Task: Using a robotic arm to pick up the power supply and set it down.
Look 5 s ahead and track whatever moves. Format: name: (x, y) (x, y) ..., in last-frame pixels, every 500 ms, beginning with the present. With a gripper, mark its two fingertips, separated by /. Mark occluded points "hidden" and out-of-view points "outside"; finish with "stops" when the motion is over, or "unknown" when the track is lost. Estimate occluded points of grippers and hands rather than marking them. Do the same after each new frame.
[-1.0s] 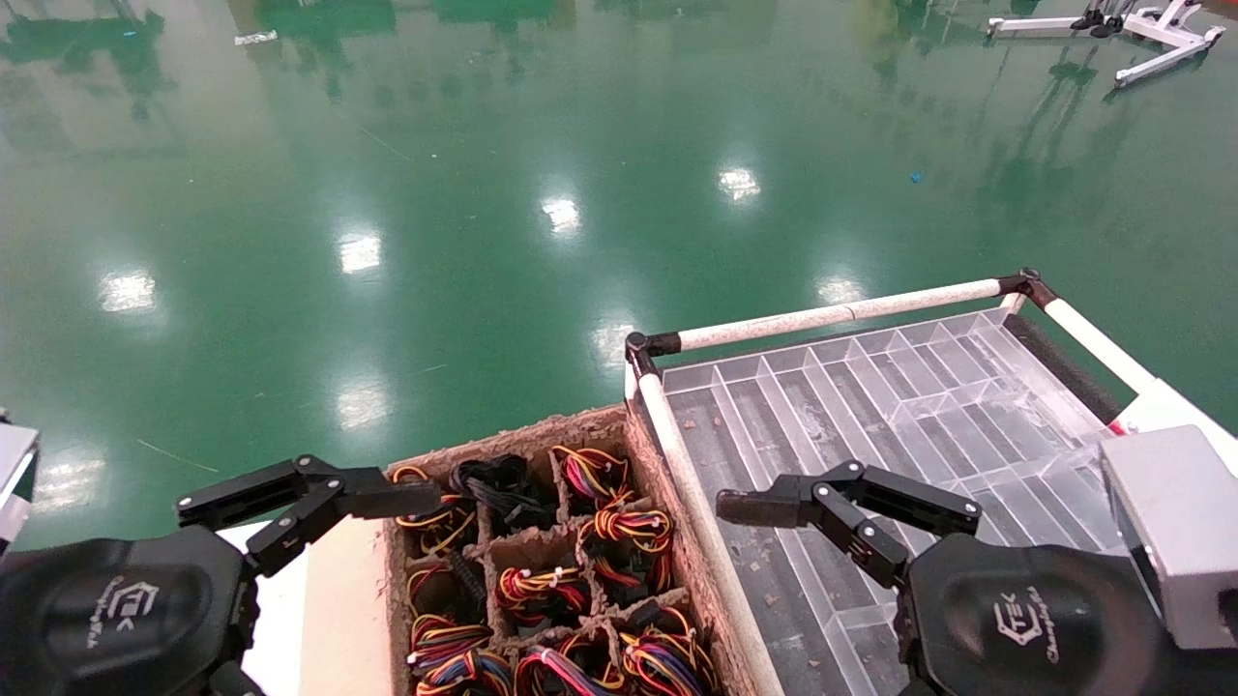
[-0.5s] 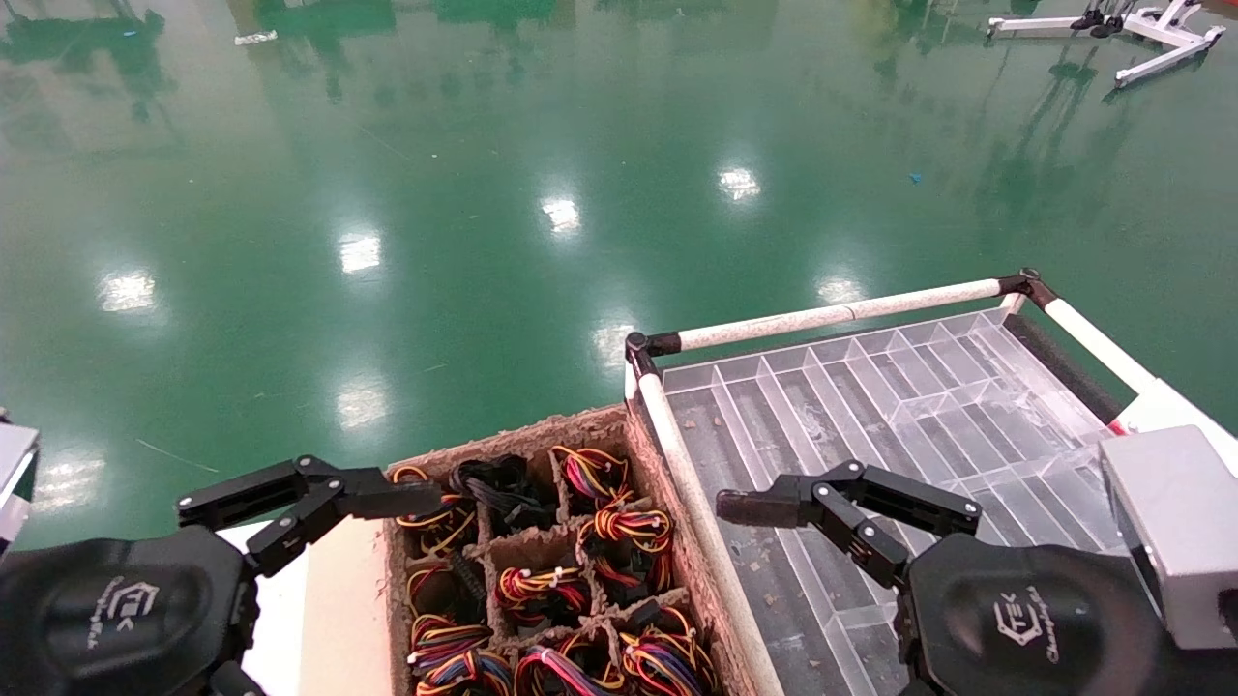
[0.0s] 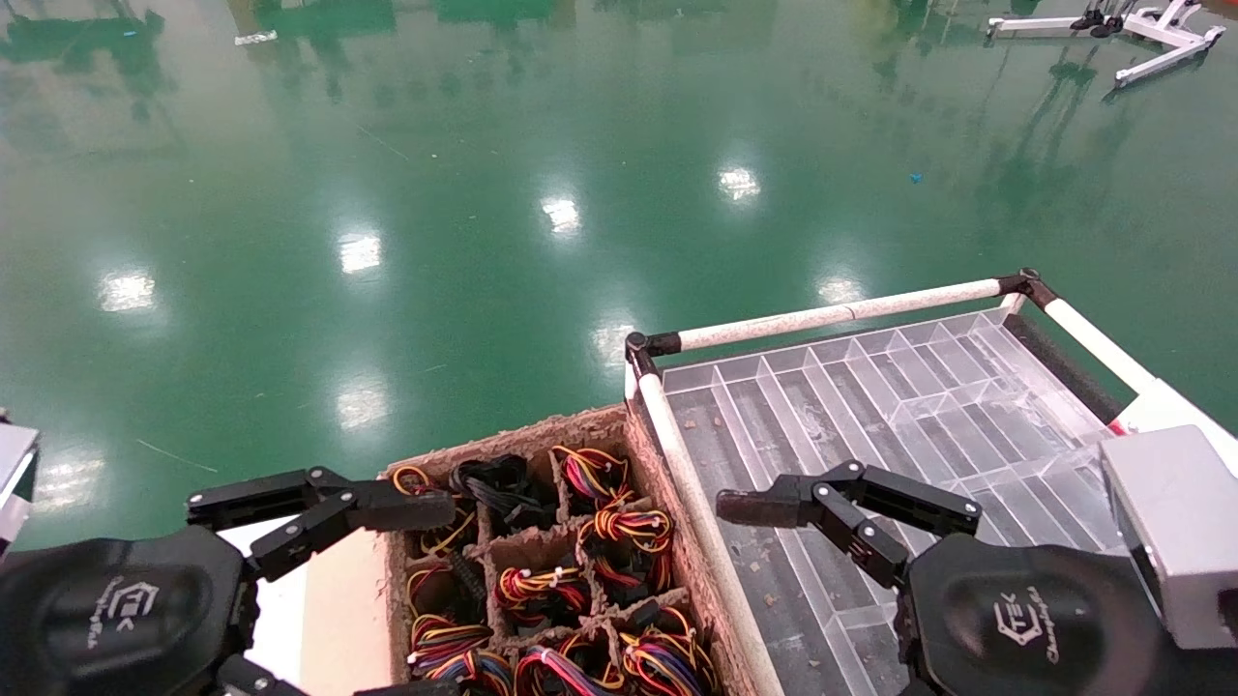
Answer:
gray power supply with colored cables: hidden hidden hidden hidden hidden hidden (677, 688) (688, 552) (706, 309) (754, 379) (716, 377)
robot's left gripper: (444, 692)/(446, 502) (466, 642)/(465, 533) (475, 600)/(474, 566) (476, 588)/(475, 577) (475, 596)/(475, 570) (468, 636)/(467, 537) (448, 685)/(449, 506) outside/(438, 494) stops
robot's right gripper: outside/(731, 554) outside/(748, 607) outside outside outside outside outside (709, 479)/(710, 471) (734, 273)/(735, 267) (750, 288)/(751, 283) (710, 288)/(711, 283)

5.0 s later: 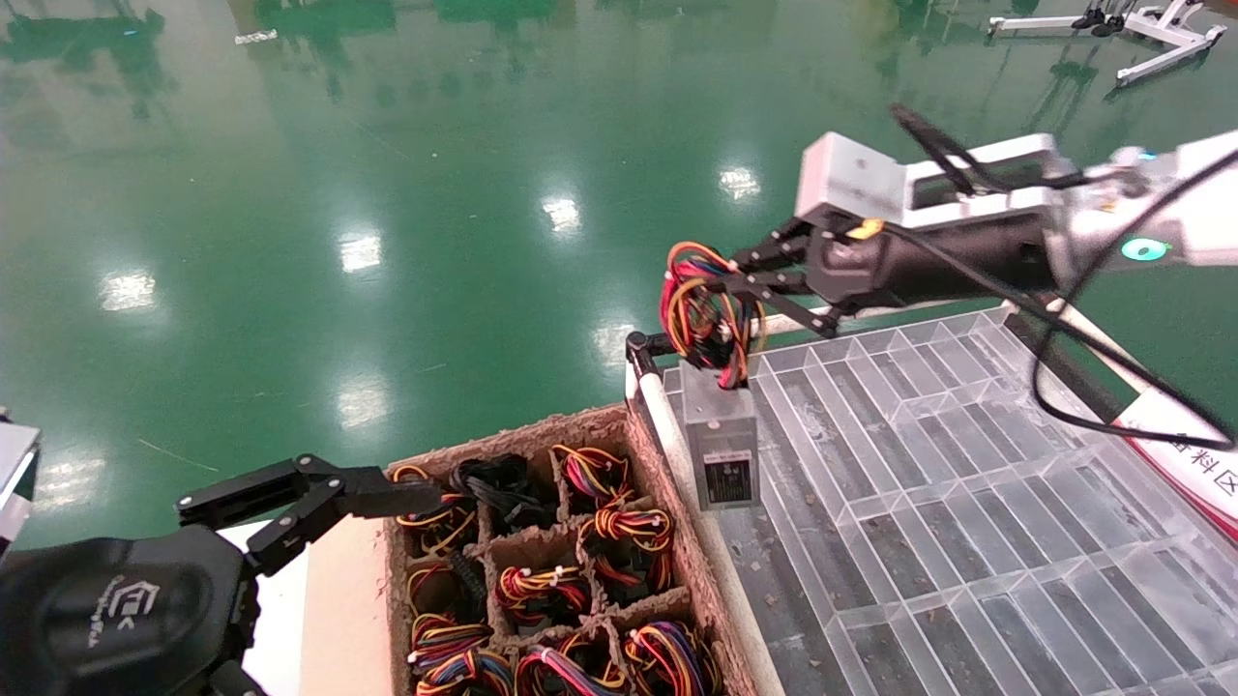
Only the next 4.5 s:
gray power supply with colored cables: (716, 377) (696, 336) (718, 342) (722, 331) (705, 339) (703, 347) (712, 354) (710, 354) (696, 362) (694, 365)
robot's right gripper: (710, 288)/(711, 283) (697, 268)/(698, 263) (711, 254)/(712, 249) (696, 270)/(697, 265) (679, 277)/(679, 273) (716, 267)/(717, 263) (712, 287)/(714, 283) (712, 292)/(715, 284) (716, 289)/(728, 262) (715, 288)/(746, 237)

